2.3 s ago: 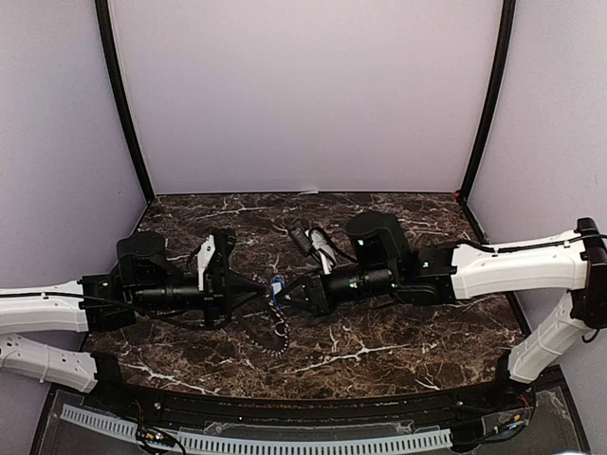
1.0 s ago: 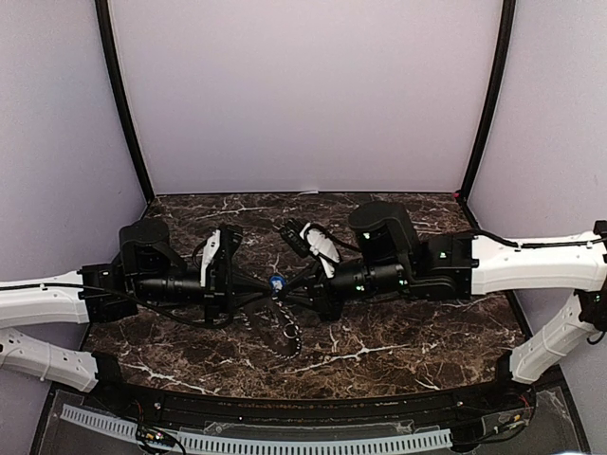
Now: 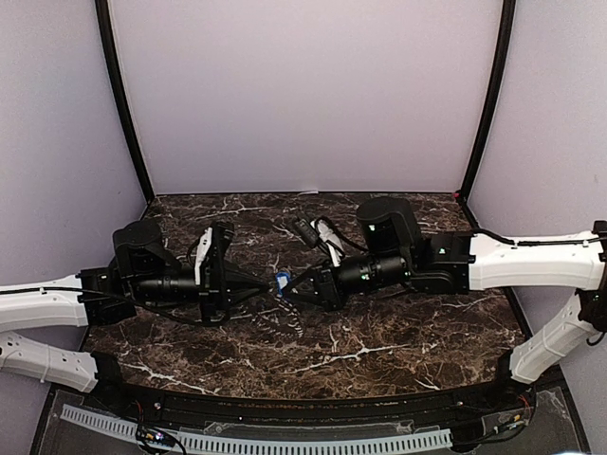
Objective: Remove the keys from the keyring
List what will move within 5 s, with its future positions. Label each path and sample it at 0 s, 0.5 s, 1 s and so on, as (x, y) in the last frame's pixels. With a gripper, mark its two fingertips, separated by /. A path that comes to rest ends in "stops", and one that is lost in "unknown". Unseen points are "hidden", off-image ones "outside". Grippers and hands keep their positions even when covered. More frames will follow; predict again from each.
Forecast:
flat metal keyring disc with small rings: (277, 312) (272, 322) (270, 328) (268, 333) (268, 333) (268, 329) (266, 329) (265, 328) (265, 325) (263, 320) (256, 315)
key with blue tag: (283, 282) (276, 284) (275, 285) (275, 286) (272, 282) (268, 278) (266, 278) (263, 275) (264, 272) (265, 267) (265, 265)
left gripper: (269, 286)/(269, 289) (261, 286)/(260, 290) (260, 288)/(259, 292) (262, 290)/(261, 294) (261, 286)/(260, 290) (260, 283)/(259, 286) (259, 282)/(258, 286) (257, 279)/(257, 282) (258, 275)/(258, 279) (258, 270)/(258, 274) (257, 267)/(257, 271)
right gripper: (284, 290)/(285, 295) (280, 291)/(281, 296) (278, 291)/(279, 296) (277, 292)/(278, 297) (274, 285)/(275, 290) (269, 280)/(270, 285) (268, 280)/(269, 285) (266, 277)/(267, 282) (267, 274)/(267, 280) (267, 271)/(267, 277) (267, 270)/(267, 275)

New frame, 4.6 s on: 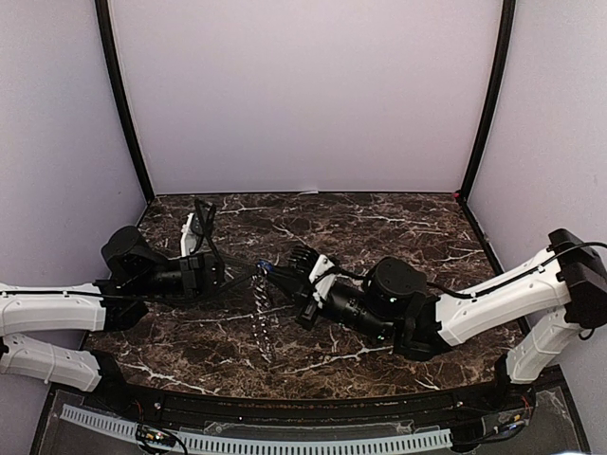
flat metal keyring disc with small rings: (263, 319) (254, 314) (250, 313) (263, 311) (275, 303) (271, 303) (266, 303) (260, 306) stops
key with blue tag: (265, 266) (265, 265) (268, 269) (273, 262) (276, 253) (268, 253) (260, 254) (254, 257) (254, 258) (254, 259) (257, 263)
left gripper: (258, 269)/(258, 273) (257, 267)/(257, 271) (257, 268)/(257, 271) (256, 272)/(256, 276) (251, 279)/(250, 283) (252, 262)/(249, 275) (253, 247)/(248, 268) (248, 247)/(244, 267) (248, 252)/(246, 268) (249, 259)/(247, 268) (252, 267)/(251, 272)
right gripper: (267, 270)/(267, 276) (267, 269)/(267, 274) (268, 272)/(267, 276) (272, 265)/(270, 269) (274, 256)/(272, 261) (268, 257)/(265, 262) (261, 258)/(259, 263) (256, 262)/(254, 267) (255, 263)/(253, 267) (254, 263)/(252, 267) (257, 267)/(256, 271)

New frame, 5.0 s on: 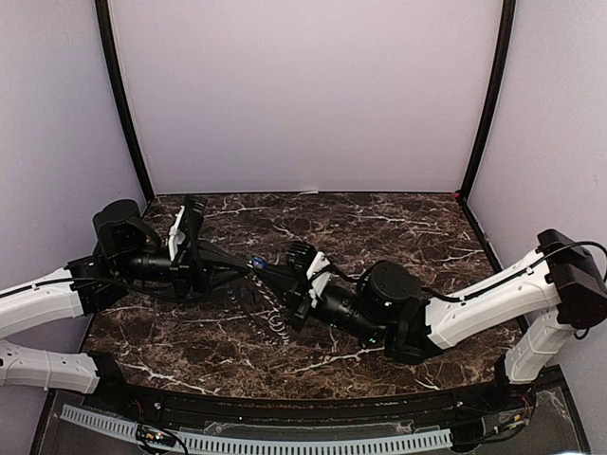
flat metal keyring disc with small rings: (261, 308) (264, 308) (269, 318) (270, 324) (269, 327) (268, 326) (267, 326) (273, 331) (285, 336) (298, 340) (308, 341)
key with blue tag: (258, 264) (264, 269) (271, 288) (266, 301) (264, 306) (262, 307) (258, 309) (271, 317) (283, 328) (304, 337) (323, 341)
left gripper: (252, 267)/(251, 272) (254, 270)/(253, 274) (257, 280)/(256, 284) (261, 288)/(260, 292) (262, 292)/(261, 296) (261, 293)/(260, 297) (260, 294)/(259, 298) (263, 289)/(261, 297) (259, 288)/(258, 294) (261, 298)/(260, 302) (268, 308)/(267, 312)
right gripper: (258, 267)/(256, 272) (264, 272)/(262, 277) (279, 276)/(273, 291) (288, 278)/(282, 302) (269, 294)/(268, 303) (264, 297)/(264, 302) (262, 297)/(262, 302) (268, 295)/(268, 299) (273, 290)/(273, 294) (289, 294)/(290, 298) (312, 301)/(314, 306)

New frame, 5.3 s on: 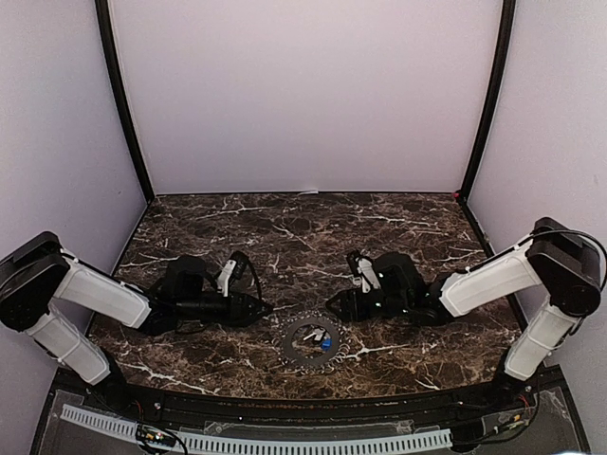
flat metal keyring disc with small rings: (309, 341) (309, 342) (309, 342) (309, 340) (305, 335) (301, 333) (296, 321) (277, 329) (267, 341) stops
key with blue tag: (323, 341) (323, 341) (323, 341) (322, 340) hidden hidden (336, 319) (316, 346) (304, 364) stops
left gripper: (273, 307)/(272, 311) (271, 294)/(270, 298) (270, 289)/(268, 293) (272, 289)/(270, 293) (286, 306)/(285, 310) (292, 310)/(291, 314) (292, 297)/(290, 301) (279, 304)/(276, 307) (272, 315)/(268, 318) stops
right gripper: (326, 302)/(327, 307) (309, 309)/(311, 314) (312, 310)/(315, 314) (315, 305)/(317, 309) (307, 294)/(309, 300) (316, 277)/(310, 292) (340, 268)/(329, 294) (347, 293)/(338, 322) (336, 321)/(329, 346) (325, 341)/(321, 360) (314, 361)/(312, 373)

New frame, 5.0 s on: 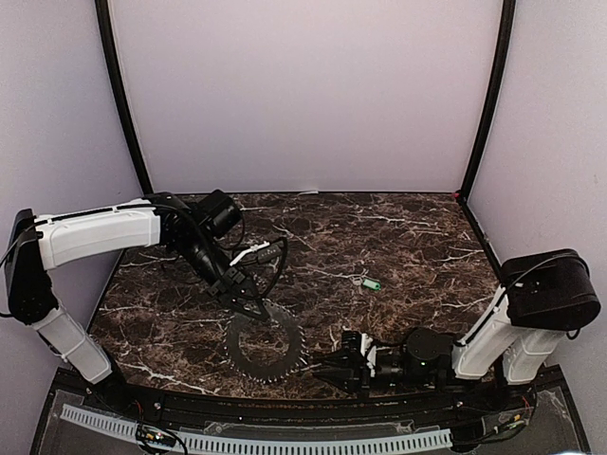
flat metal keyring disc with small rings: (265, 341) (265, 338) (266, 334) (267, 332) (267, 332) (267, 331) (268, 336) (276, 351) (290, 368) (302, 371) (311, 365)
key with blue tag: (302, 366) (301, 367) (302, 363) (303, 360) (304, 359) (308, 356) (315, 348) (321, 343) (322, 345) (322, 338) (323, 331)
left gripper: (269, 316)/(266, 319) (270, 313)/(267, 317) (270, 310)/(267, 314) (270, 308)/(267, 312) (270, 307)/(267, 311) (271, 307)/(267, 310) (270, 313)/(267, 317) (271, 328)/(268, 332) (272, 322)/(269, 326) (291, 320)/(287, 326) (313, 334)/(309, 342)
right gripper: (314, 361)/(312, 373) (304, 362)/(304, 371) (307, 364)/(306, 379) (309, 362)/(305, 380) (305, 353)/(297, 372) (305, 348)/(302, 362) (313, 344)/(311, 351) (320, 342)/(318, 347) (320, 344)/(318, 349) (320, 337)/(318, 343) (322, 330)/(320, 336)

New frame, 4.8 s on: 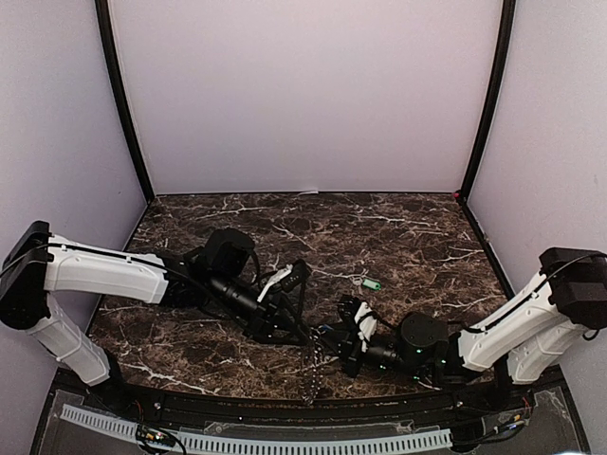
flat metal keyring disc with small rings: (311, 366) (312, 365) (312, 364) (313, 363) (312, 350) (295, 353) (290, 354) (285, 351) (299, 362) (302, 358) (302, 352)
key with blue tag: (323, 331) (323, 331) (323, 331) (323, 331) (315, 327) (304, 341) (293, 349) (290, 347) (302, 350) (308, 342) (307, 339)
left gripper: (312, 335)/(308, 343) (313, 333)/(309, 340) (315, 331)/(311, 337) (316, 329)/(312, 334) (312, 315)/(308, 319) (301, 322)/(297, 326) (296, 325)/(291, 329) (296, 327)/(291, 330) (298, 332)/(293, 334) (296, 315)/(293, 319) (302, 315)/(300, 319)
right gripper: (322, 330)/(320, 336) (322, 330)/(320, 336) (322, 330)/(320, 336) (322, 330)/(320, 336) (321, 322)/(320, 333) (330, 313)/(322, 333) (303, 326)/(302, 339) (293, 331)/(294, 337) (298, 333)/(298, 338) (306, 324)/(306, 329) (306, 319)/(306, 324)

